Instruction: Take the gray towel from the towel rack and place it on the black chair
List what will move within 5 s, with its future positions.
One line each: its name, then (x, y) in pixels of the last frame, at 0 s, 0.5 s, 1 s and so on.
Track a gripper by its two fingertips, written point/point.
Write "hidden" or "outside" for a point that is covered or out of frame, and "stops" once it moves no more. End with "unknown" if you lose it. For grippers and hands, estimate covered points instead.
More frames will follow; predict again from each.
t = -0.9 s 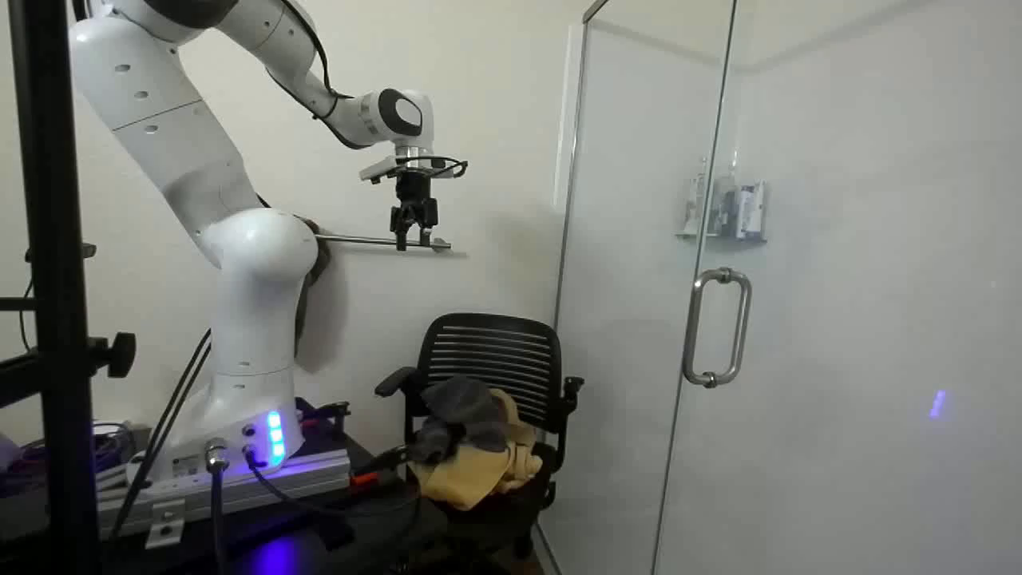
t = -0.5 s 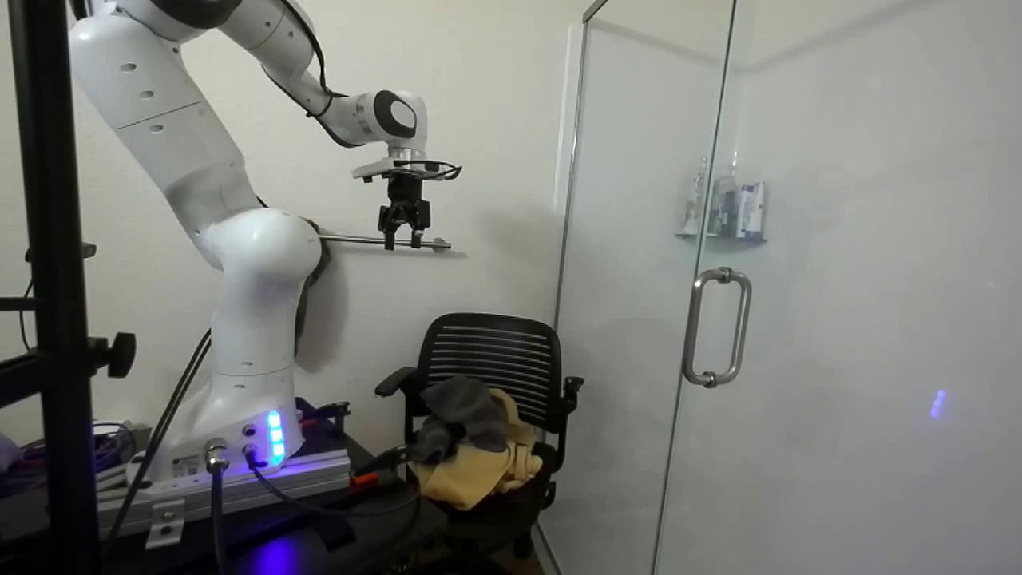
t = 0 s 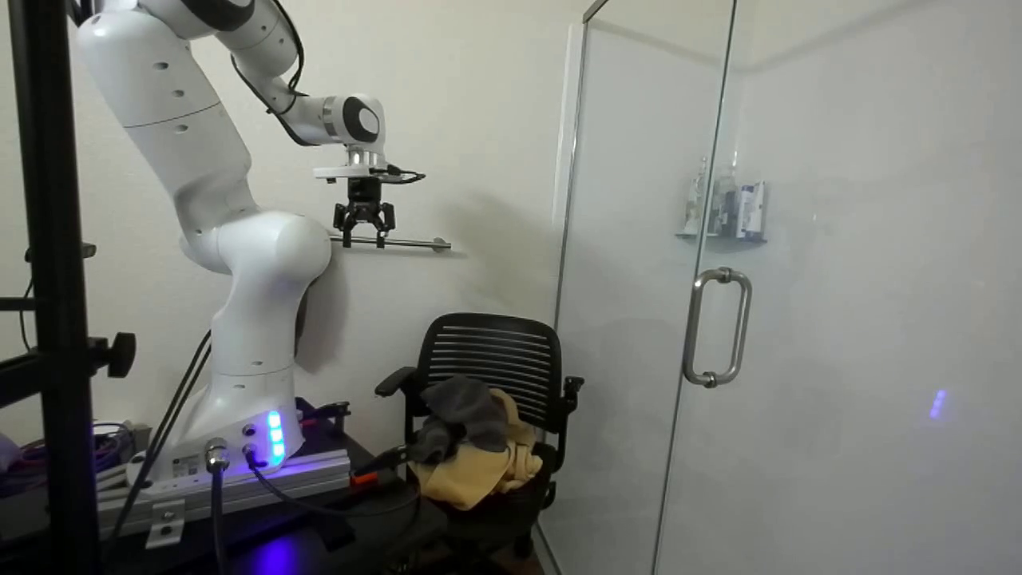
gripper: (381, 247)/(350, 247) (371, 244)/(338, 246) (345, 247)/(309, 244) (325, 241)/(290, 236) (309, 243)/(273, 236) (311, 244)/(277, 240) (309, 240)/(275, 234) (301, 234)/(266, 228) (304, 237)/(270, 233) (304, 233)/(280, 231) (298, 231)/(293, 231)

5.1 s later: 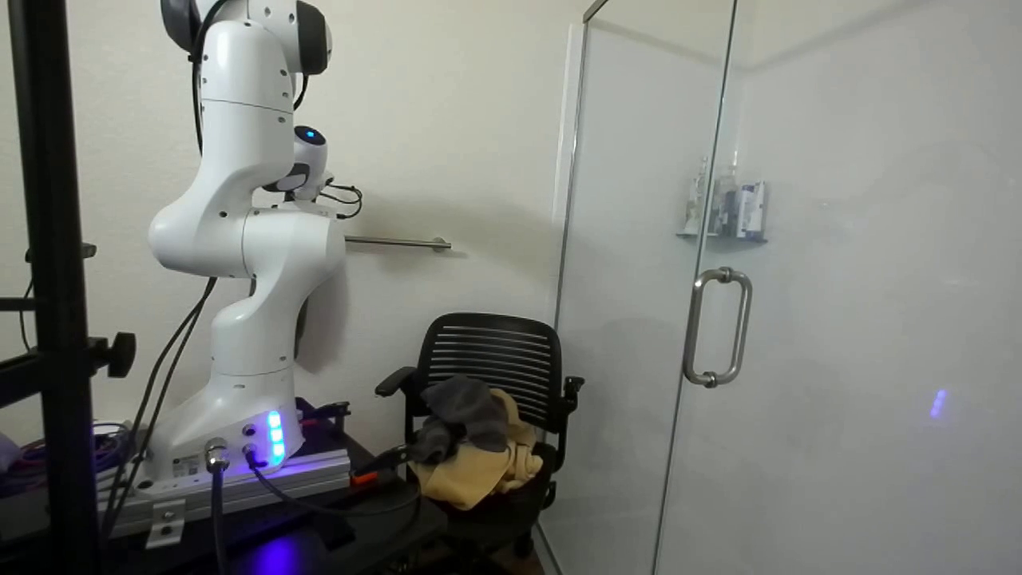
gray towel: (294, 281) (339, 279) (375, 272) (407, 264) (415, 253) (397, 255) (396, 278) (415, 279) (477, 316) (436, 310) (479, 329)
gripper: (298, 231)/(295, 231) (342, 223)/(340, 223) (384, 208)/(382, 208) (414, 195)/(412, 196) (412, 181)/(411, 182) (413, 183)/(411, 183) (407, 206)/(405, 205) (433, 203)/(432, 203) (462, 234)/(461, 232) (455, 242)/(454, 241) (468, 250)/(467, 249)

